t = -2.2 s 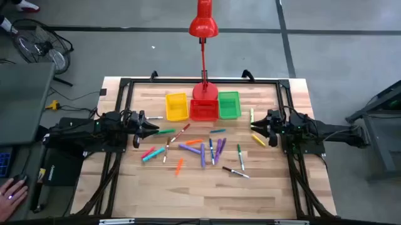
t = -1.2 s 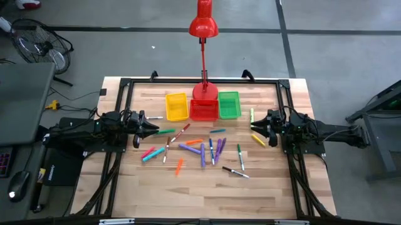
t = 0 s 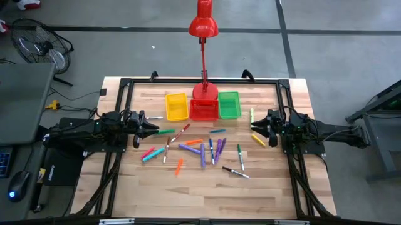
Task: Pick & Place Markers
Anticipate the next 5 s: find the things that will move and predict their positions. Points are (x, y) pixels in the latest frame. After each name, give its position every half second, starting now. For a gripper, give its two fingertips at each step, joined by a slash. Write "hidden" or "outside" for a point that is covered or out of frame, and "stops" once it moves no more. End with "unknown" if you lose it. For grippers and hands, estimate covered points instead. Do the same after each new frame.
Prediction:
robot's left gripper: (159, 129)/(159, 132) (159, 129)/(159, 132) (159, 129)/(159, 132) (159, 126)/(159, 128) (159, 126)/(159, 128) (155, 119)/(156, 124) (157, 114)/(162, 121) (157, 113)/(161, 121) (156, 113)/(159, 121) (156, 115)/(158, 122) (155, 119)/(157, 127)

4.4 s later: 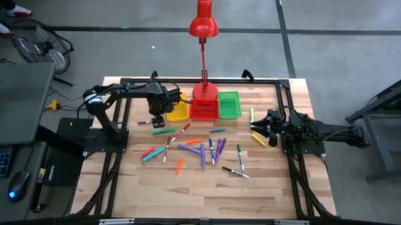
robot's left gripper: (155, 114)/(157, 122) (156, 120)/(157, 128) (155, 118)/(156, 126) (155, 119)/(156, 125) (156, 119)/(157, 124) (156, 122)/(156, 123) (155, 119)/(155, 120) (157, 112)/(157, 113) (171, 105)/(171, 106) (176, 109)/(176, 110) (177, 112)/(176, 113)

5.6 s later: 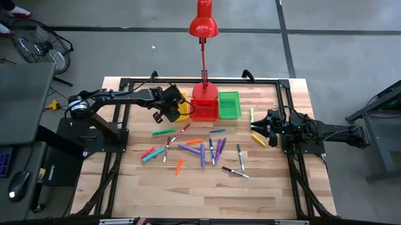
robot's left gripper: (178, 111)/(177, 112) (179, 110)/(176, 112) (177, 107)/(175, 110) (175, 113)/(175, 117) (177, 125)/(179, 127) (181, 129)/(183, 131) (181, 131)/(184, 133) (178, 130)/(182, 135) (178, 135)/(182, 140) stops

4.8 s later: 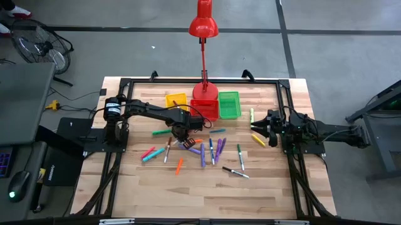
white marker with red cap: (183, 136) (181, 136) (179, 126) (177, 114) (175, 103) (176, 107) (177, 109) (177, 110) hidden (177, 111) (177, 111)
white marker with brown cap: (167, 150) (166, 150) (168, 150) (170, 150) (173, 151) stops
robot's left gripper: (180, 139)/(180, 140) (178, 138)/(179, 139) (180, 130)/(181, 131) (178, 115)/(179, 115) (176, 106)/(177, 106) (176, 106)/(177, 105) (178, 110)/(181, 108) (177, 108)/(182, 106) (173, 114)/(177, 113) (164, 128)/(169, 129) (159, 133)/(162, 137)

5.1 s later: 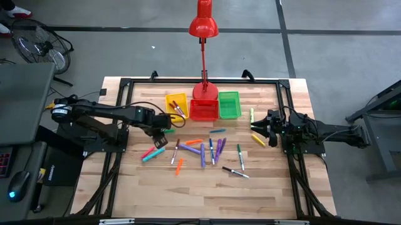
thick green marker: (164, 131) (164, 131) (164, 131) (164, 133) (166, 134) (174, 133) (185, 128) (198, 111) (204, 105) (205, 107) (204, 112)
robot's left gripper: (159, 132)/(162, 136) (157, 128)/(159, 136) (156, 129)/(158, 138) (157, 134)/(158, 138) (158, 138)/(158, 140) (164, 138)/(164, 141) (178, 129)/(178, 132) (191, 110)/(192, 113) (196, 106)/(197, 109) stops

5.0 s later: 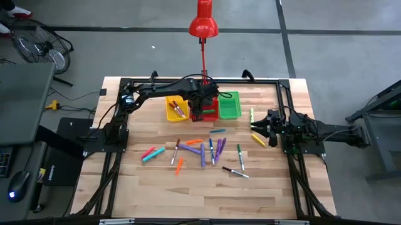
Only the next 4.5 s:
robot's left gripper: (196, 106)/(197, 110) (193, 106)/(194, 111) (182, 112)/(185, 116) (166, 125)/(169, 128) (154, 140)/(157, 143) (150, 145)/(153, 149) (145, 145)/(151, 151) (146, 146)/(151, 152) (143, 149)/(148, 156) (143, 152)/(146, 157)

